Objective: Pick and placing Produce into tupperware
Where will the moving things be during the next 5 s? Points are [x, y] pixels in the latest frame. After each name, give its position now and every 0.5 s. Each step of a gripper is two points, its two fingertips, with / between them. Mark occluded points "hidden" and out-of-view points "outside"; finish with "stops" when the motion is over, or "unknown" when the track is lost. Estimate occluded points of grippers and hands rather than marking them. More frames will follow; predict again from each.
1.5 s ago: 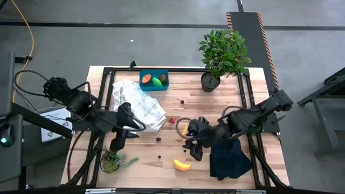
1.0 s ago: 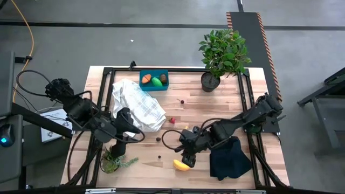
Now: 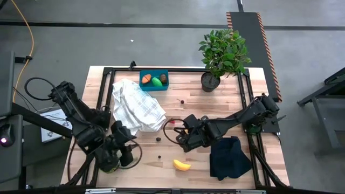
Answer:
robot's left gripper: [137, 138]/[139, 144] [129, 136]/[131, 142] [126, 132]/[129, 138] [125, 133]/[128, 139] [123, 130]/[126, 136] stops
robot's right gripper: [182, 130]/[189, 125] [174, 139]/[182, 133] [170, 132]/[178, 127] [170, 126]/[176, 121] [170, 120]/[176, 115] [171, 124]/[176, 118] [169, 124]/[174, 118] [170, 123]/[175, 118] [171, 123]/[175, 118] [170, 122]/[174, 119] [159, 118]/[163, 115]

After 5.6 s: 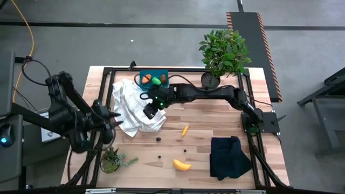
red strawberry: hidden [142, 106] [133, 106] [132, 106] [134, 104] [137, 101] [138, 97] [142, 91] stops
robot's left gripper: [121, 115]/[123, 121] [118, 99]/[119, 104] [112, 90]/[112, 95] [115, 90]/[115, 94] [119, 87]/[119, 91] [136, 84]/[136, 88] [139, 83]/[139, 87] [144, 84]/[144, 89] stops
robot's right gripper: [147, 110]/[150, 106] [141, 108]/[144, 104] [132, 108]/[134, 104] [129, 109]/[130, 105] [136, 105]/[137, 100] [137, 105]/[138, 100] [137, 99]/[138, 94] [138, 96]/[139, 90] stops

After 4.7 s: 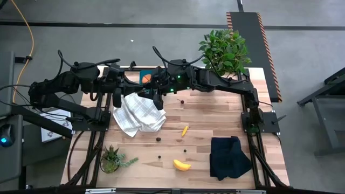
robot's left gripper: [144, 87]/[144, 87] [144, 87]/[144, 87] [144, 87]/[144, 87] [144, 82]/[144, 82] [154, 74]/[154, 74] [159, 69]/[159, 69] [159, 70]/[159, 70] [157, 76]/[157, 76] [154, 76]/[155, 76] [156, 78]/[157, 79] [166, 77]/[166, 79]
robot's right gripper: [139, 94]/[140, 89] [139, 94]/[140, 89] [142, 97]/[144, 89] [155, 105]/[157, 97] [163, 110]/[166, 101] [178, 104]/[183, 95] [187, 105]/[194, 96] [190, 104]/[197, 95] stops

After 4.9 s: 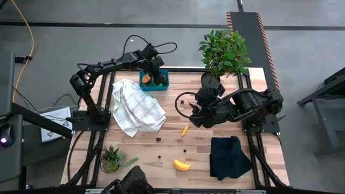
robot's left gripper: [164, 77]/[164, 78] [171, 86]/[171, 89] [173, 91]/[173, 95] [175, 92]/[173, 97] [176, 97]/[175, 102] [177, 99]/[175, 103] [181, 95]/[181, 100] [182, 97]/[183, 101] [182, 99]/[181, 103] stops
robot's right gripper: [190, 104]/[197, 95] [193, 102]/[200, 93] [203, 108]/[209, 102] [205, 119]/[209, 115] [201, 115]/[206, 113] [201, 111]/[205, 109] [201, 113]/[205, 111] [201, 116]/[205, 113] stops

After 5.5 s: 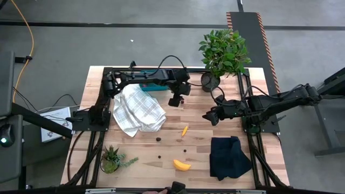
robot's right gripper: [202, 116]/[206, 113] [202, 116]/[206, 113] [202, 116]/[206, 113] [202, 116]/[206, 113] [202, 116]/[206, 113] [202, 116]/[206, 113] [203, 113]/[207, 108] [202, 113]/[205, 110] [203, 109]/[207, 105] [196, 110]/[199, 106] [189, 111]/[193, 106]

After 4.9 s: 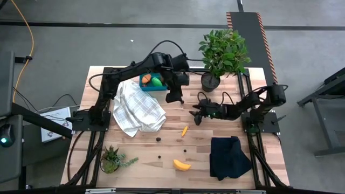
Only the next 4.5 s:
dark red grape: [182, 102] [182, 102] [182, 102] [182, 102] [182, 102] [182, 102] [179, 100] [172, 95] [172, 91] [175, 87]
robot's left gripper: [182, 97]/[181, 101] [181, 81]/[181, 86] [173, 70]/[174, 75] [168, 70]/[169, 75] [166, 71]/[167, 77] [166, 71]/[167, 77] [165, 73]/[166, 78] [162, 76]/[163, 81] [162, 77]/[163, 82] [163, 80]/[164, 85]
robot's right gripper: [189, 111]/[192, 107] [189, 109]/[193, 104] [184, 108]/[188, 103] [182, 106]/[185, 100] [179, 105]/[183, 100] [181, 103]/[183, 100] [178, 102]/[180, 100] [170, 98]/[171, 95] [170, 93]/[170, 91] [173, 90]/[173, 88]

